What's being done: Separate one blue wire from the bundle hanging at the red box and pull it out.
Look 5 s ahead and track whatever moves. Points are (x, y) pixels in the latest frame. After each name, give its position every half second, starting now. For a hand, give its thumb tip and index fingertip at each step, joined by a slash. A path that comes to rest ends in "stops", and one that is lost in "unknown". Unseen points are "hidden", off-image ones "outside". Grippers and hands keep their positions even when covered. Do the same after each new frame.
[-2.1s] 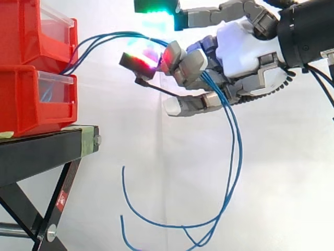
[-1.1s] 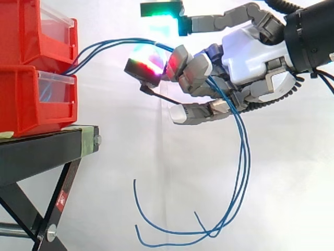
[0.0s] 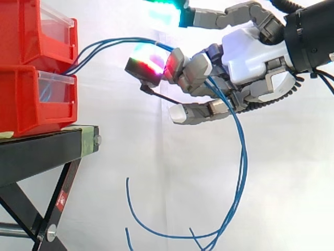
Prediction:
blue wire: (242, 131) (243, 131) (241, 131) (239, 132) (239, 131) (230, 131) (234, 136) (239, 137) (240, 142) (240, 145) (234, 147)
blue wire: (243, 139) (240, 139) (240, 140) (240, 141) (240, 140) (233, 139) (238, 144) (243, 145) (243, 150) (243, 154) (238, 155)
blue wire: (242, 134) (239, 134) (239, 135) (239, 135) (239, 135) (238, 133) (238, 139) (242, 140) (241, 145) (242, 148) (236, 149)
five-fingered robot hand: (160, 13)/(148, 55) (157, 25)/(148, 55) (157, 21)/(147, 55) (158, 18)/(146, 55) (157, 23)/(146, 55) (157, 29)/(146, 56) (158, 30)/(145, 57) (156, 26)/(145, 60) (158, 39)/(149, 70) (159, 53)/(153, 77) (159, 72)/(154, 86)

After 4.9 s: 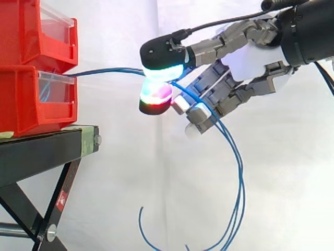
blue wire: (236, 147) (229, 144) (225, 135) (227, 133) (229, 131) (231, 129) (226, 129) (222, 130) (223, 130) (227, 130) (229, 130)
blue wire: (240, 156) (232, 152) (229, 143) (230, 141) (232, 139) (233, 136) (229, 137) (225, 138) (226, 138) (228, 138) (229, 138)
blue wire: (237, 150) (230, 147) (228, 139) (231, 136) (234, 134) (237, 131) (240, 128) (243, 126) (241, 127) (237, 130) (235, 132)
five-fingered robot hand: (161, 74)/(156, 88) (153, 61)/(149, 78) (151, 42)/(144, 63) (151, 37)/(143, 60) (150, 33)/(143, 57) (149, 28)/(142, 54) (150, 35)/(142, 54) (151, 41)/(142, 54) (151, 38)/(142, 55) (150, 33)/(143, 55) (149, 29)/(143, 56)

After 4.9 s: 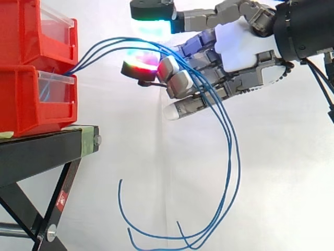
blue wire: (230, 130) (227, 130) (220, 130) (223, 130) (224, 130) (221, 130) (224, 130) (223, 130) stops
five-fingered robot hand: (149, 29)/(143, 56) (149, 27)/(143, 56) (150, 32)/(143, 56) (150, 35)/(142, 56) (149, 28)/(142, 55) (150, 30)/(142, 55) (149, 29)/(142, 55) (151, 28)/(142, 55) (151, 30)/(142, 55) (151, 22)/(142, 55) (151, 28)/(142, 55)

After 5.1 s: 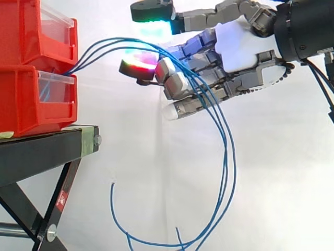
blue wire: (222, 132) (220, 131) (219, 130) (220, 129) (226, 130) (231, 131) (234, 137) (230, 138) (235, 137) stops
blue wire: (225, 140) (224, 141) (226, 138) (224, 138) (234, 139) (238, 141) (239, 146) (235, 146) (239, 146) (246, 145) (253, 145)
blue wire: (230, 134) (230, 135) (232, 133) (233, 133) (234, 133) (238, 135) (237, 140) (238, 140) (242, 140) (247, 140) (251, 139)
five-fingered robot hand: (151, 30)/(141, 55) (152, 38)/(141, 55) (151, 26)/(139, 48) (150, 22)/(138, 46) (150, 23)/(138, 47) (152, 18)/(140, 49) (156, 31)/(145, 61) (158, 39)/(145, 60) (157, 41)/(144, 60) (157, 40)/(144, 59) (156, 38)/(143, 57)

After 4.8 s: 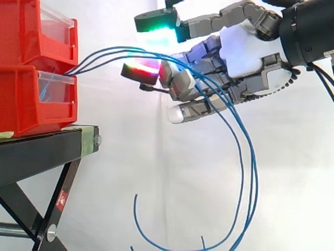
blue wire: (250, 145) (256, 144) (246, 143) (244, 143) (245, 144) (247, 145) (246, 144) (245, 144) (246, 145) (245, 141) (247, 143)
blue wire: (249, 139) (254, 139) (249, 138) (243, 138) (244, 139) (246, 140) (248, 140) (253, 139) (255, 140) (248, 139) (249, 140)
five-fingered robot hand: (156, 38)/(143, 58) (156, 37)/(142, 57) (155, 7)/(143, 56) (155, 17)/(143, 56) (154, 27)/(143, 57) (156, 40)/(144, 58) (158, 43)/(144, 58) (160, 43)/(142, 59) (162, 44)/(142, 59) (175, 47)/(143, 58) (175, 47)/(141, 59)

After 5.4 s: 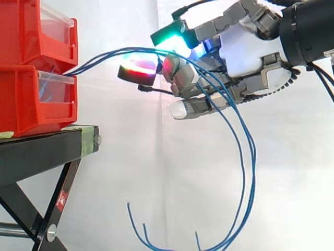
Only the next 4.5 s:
blue wire: (237, 139) (235, 140) (234, 141) (230, 142) (226, 142) stops
blue wire: (250, 146) (252, 147) (253, 148) (246, 149) (241, 150) stops
blue wire: (253, 141) (254, 142) (256, 143) (248, 144) (225, 150) (154, 167) (149, 170) (145, 172) (140, 173) (137, 175)
five-fingered robot hand: (172, 46)/(140, 60) (170, 8)/(144, 64) (163, 0)/(145, 64) (159, 10)/(145, 65) (156, 20)/(144, 65) (156, 32)/(143, 64) (157, 37)/(143, 63) (156, 31)/(143, 63) (155, 25)/(143, 63) (154, 20)/(143, 63)

